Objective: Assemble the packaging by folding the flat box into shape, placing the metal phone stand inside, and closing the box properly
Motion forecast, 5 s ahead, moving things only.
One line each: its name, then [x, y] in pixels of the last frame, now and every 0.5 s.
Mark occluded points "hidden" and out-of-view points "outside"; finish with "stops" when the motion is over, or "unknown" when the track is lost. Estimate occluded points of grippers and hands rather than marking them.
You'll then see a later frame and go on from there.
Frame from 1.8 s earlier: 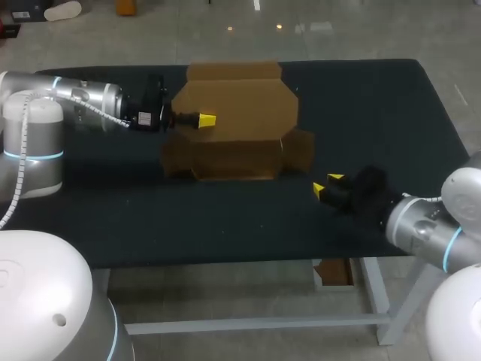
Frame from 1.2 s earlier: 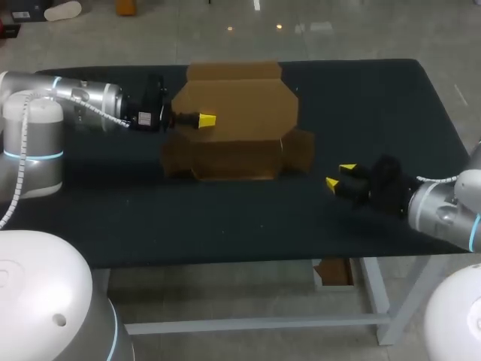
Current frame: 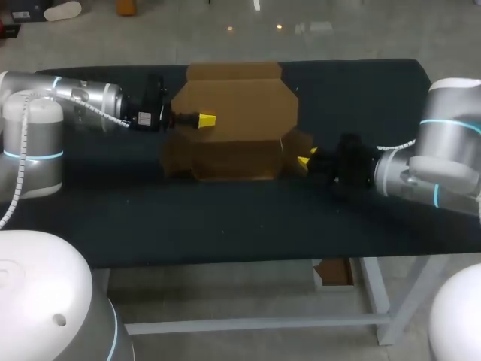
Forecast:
robot's right gripper: [307, 157] [304, 158] [298, 162] [289, 168] [277, 170] [274, 171] [290, 179] [301, 171] [290, 164] [281, 163] [278, 162]

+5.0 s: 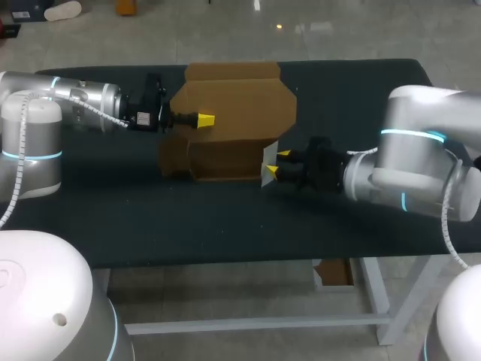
cardboard box: [228, 123] [228, 123] [228, 123] [228, 123] [229, 123] [229, 123] [229, 123] [229, 123] [230, 123] [230, 123] [238, 122]
robot's right gripper: [278, 162] [278, 161] [278, 160] [277, 157] [275, 157] [276, 155] [279, 153] [276, 152] [277, 153] [276, 152] [283, 153]

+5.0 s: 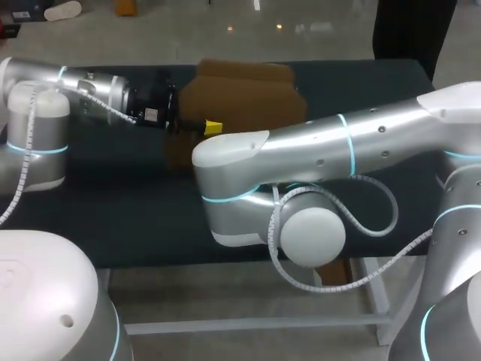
cardboard box: [238, 122] [238, 126] [243, 141] [249, 140] [254, 140] [256, 138] [262, 135] [270, 129] [278, 123] [282, 115] [279, 108]
robot's left gripper: [215, 117] [213, 124] [207, 132] [191, 135] [174, 141] [163, 140] [158, 139] [151, 139] [147, 137] [144, 139] [141, 138]
robot's right gripper: [283, 153] [285, 152] [294, 152] [297, 151] [296, 151] [293, 149] [294, 147] [295, 145] [301, 145] [306, 143] [305, 141]

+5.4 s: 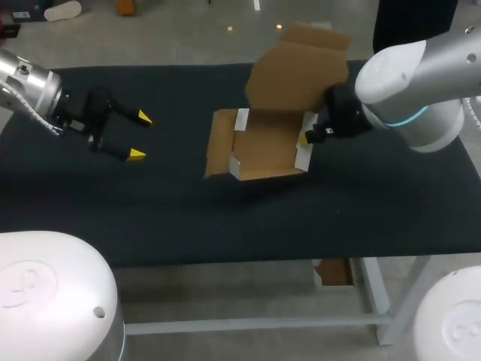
cardboard box: [277, 106] [271, 105] [268, 108] [266, 111] [264, 115] [263, 116] [264, 116] [265, 124] [263, 133] [261, 137] [261, 140]
robot's right gripper: [308, 141] [308, 142] [309, 146] [311, 152] [316, 159] [313, 159] [313, 159] [320, 166] [316, 172] [314, 174] [313, 175]

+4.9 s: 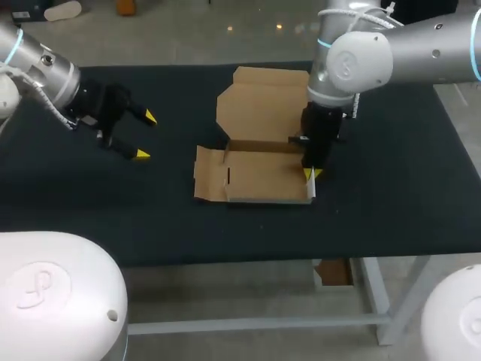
cardboard box: [261, 139] [260, 144] [259, 149] [257, 150] [258, 150] [259, 149] [259, 150] [257, 149] [253, 149] [256, 149] [258, 148]

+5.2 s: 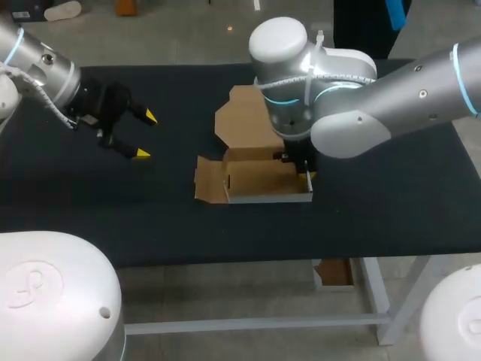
robot's left gripper: [146, 137] [146, 137] [146, 137] [146, 137] [146, 137] [146, 137] [154, 139] [162, 158] [164, 161] [171, 176] [182, 176]

